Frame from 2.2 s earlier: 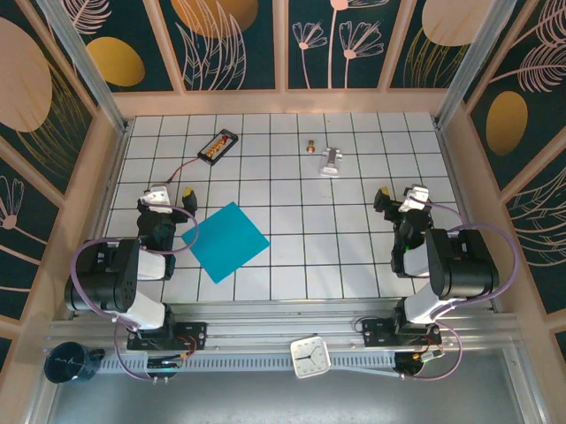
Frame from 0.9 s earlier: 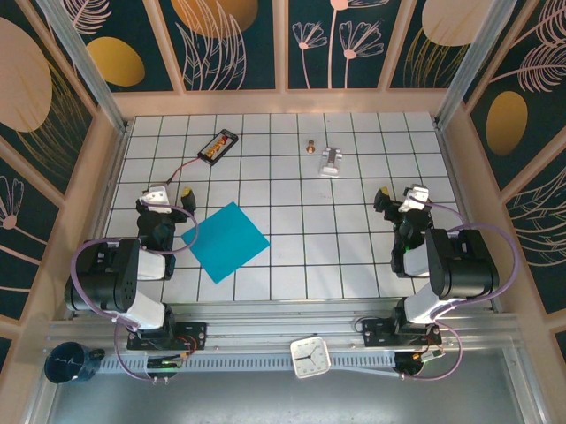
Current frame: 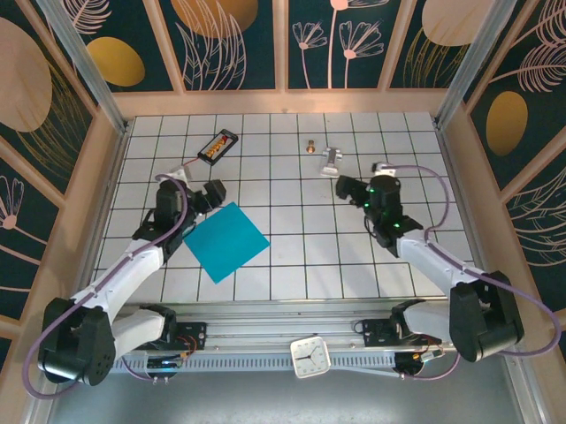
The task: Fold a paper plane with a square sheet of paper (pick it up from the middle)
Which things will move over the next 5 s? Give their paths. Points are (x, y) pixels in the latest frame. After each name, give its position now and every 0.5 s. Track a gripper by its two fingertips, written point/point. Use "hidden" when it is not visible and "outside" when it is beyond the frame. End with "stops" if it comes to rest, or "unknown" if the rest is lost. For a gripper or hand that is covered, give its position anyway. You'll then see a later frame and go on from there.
blue square sheet of paper: (225, 241) (235, 235) (245, 229) (249, 225) (249, 224) (249, 224) (249, 224) (249, 224) (249, 223) (256, 219) (286, 217)
robot's left gripper: (194, 194)/(217, 184) (214, 243)/(237, 241) (231, 241)/(253, 241) (274, 206)/(298, 206) (246, 206)/(270, 219) (242, 212)/(261, 229) (241, 215)/(260, 233) (241, 216)/(260, 233) (242, 217)/(259, 231) (258, 216)/(265, 219) (280, 219)/(284, 216)
robot's right gripper: (345, 179)/(372, 187) (327, 192)/(355, 198) (333, 194)/(359, 202) (345, 187)/(369, 197) (344, 195)/(368, 204) (342, 197)/(366, 206) (342, 197)/(366, 207) (341, 198)/(364, 208) (341, 200)/(364, 210) (341, 201)/(365, 212) (325, 198)/(347, 204)

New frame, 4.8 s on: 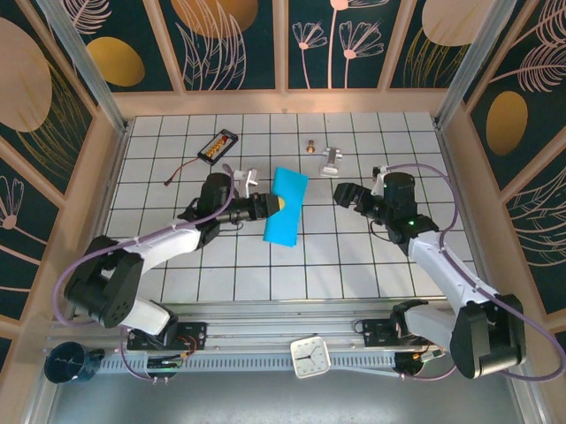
blue square sheet of paper: (286, 207) (287, 232) (280, 239) (280, 239) (278, 237) (275, 236) (275, 234) (274, 233) (276, 234) (283, 239) (285, 242)
robot's left gripper: (279, 204)/(283, 203) (281, 229)/(285, 226) (271, 238)/(277, 235) (270, 237)/(277, 234) (267, 235)/(272, 233) (265, 234)/(269, 232) (265, 233)/(269, 231) (265, 233)/(269, 231) (262, 230)/(266, 228) (276, 236)/(280, 236) (278, 237)/(283, 237)
robot's right gripper: (337, 191)/(361, 199) (308, 217)/(327, 221) (302, 220)/(320, 224) (299, 221)/(316, 225) (298, 223)/(313, 227) (288, 231)/(300, 234) (284, 244)/(294, 247) (284, 250)/(293, 253) (282, 252)/(290, 255) (304, 230)/(312, 233) (305, 232)/(314, 236)

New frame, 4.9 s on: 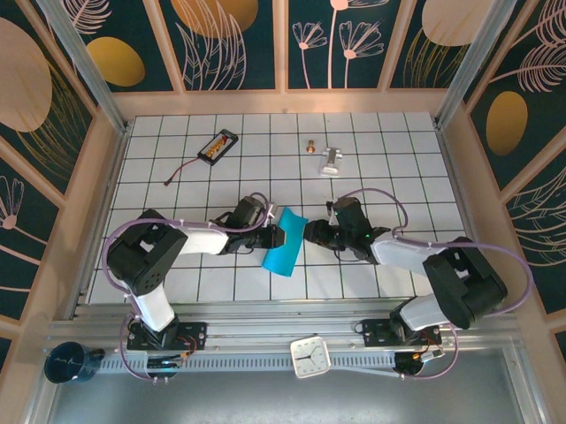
robot's right gripper: (305, 233)/(314, 236) (304, 225)/(313, 228) (304, 224)/(313, 228) (304, 225)/(313, 229) (317, 221)/(326, 224) (323, 221)/(332, 225) (320, 221)/(330, 224) (310, 221)/(319, 224) stops

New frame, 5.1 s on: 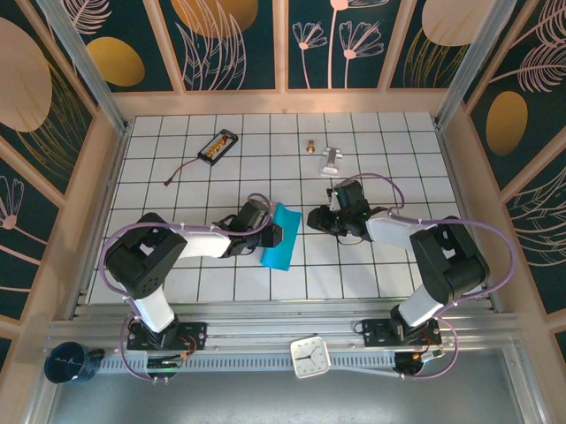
robot's right gripper: (309, 222)/(317, 224) (309, 222)/(317, 225) (309, 222)/(316, 224) (308, 222)/(316, 224) (309, 222)/(316, 224) (309, 222)/(316, 224) (309, 222)/(316, 224) (307, 224)/(314, 226) (297, 231)/(302, 233) (291, 240)/(291, 240) (290, 240)/(290, 241)

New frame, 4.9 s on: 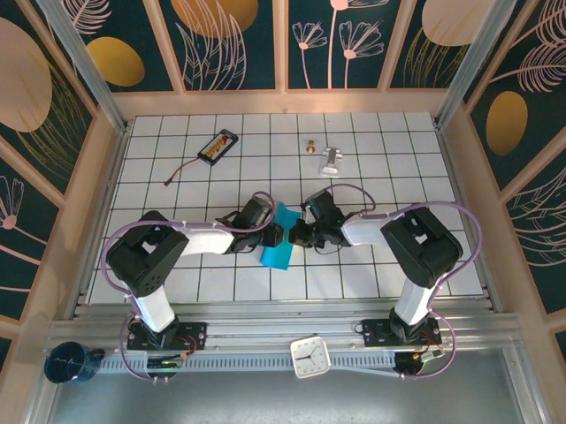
robot's left gripper: (272, 234)/(278, 235) (272, 233)/(280, 234) (250, 230)/(267, 231) (271, 232)/(275, 232) (267, 235)/(272, 235) (273, 222)/(276, 222) (273, 214)/(276, 213) (273, 209)/(276, 208) (274, 203)/(277, 201) (271, 206)/(275, 204) (268, 226)/(271, 225)

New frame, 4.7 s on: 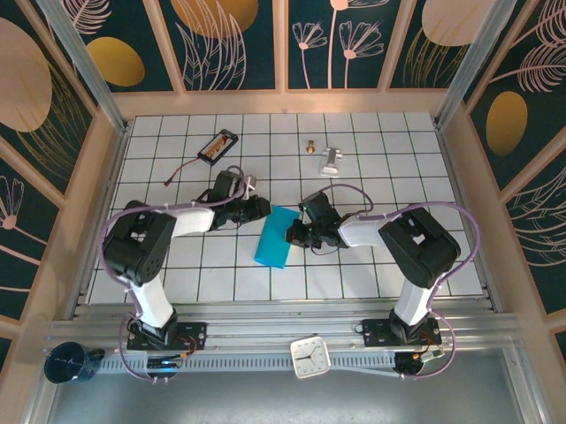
robot's left gripper: (267, 211)/(271, 210) (263, 226)/(266, 225) (264, 238)/(268, 237) (264, 246)/(268, 245) (258, 252)/(261, 251) (263, 239)/(265, 239) (261, 243)/(261, 243) stops
robot's right gripper: (288, 240)/(289, 240) (288, 240)/(289, 240) (289, 240)/(289, 240) (289, 240)/(289, 240) (289, 240)/(289, 240) (289, 240)/(289, 240) (289, 240)/(289, 240) (286, 235)/(288, 235) (265, 225)/(266, 225) (263, 234)/(263, 234) (264, 224)/(264, 224)

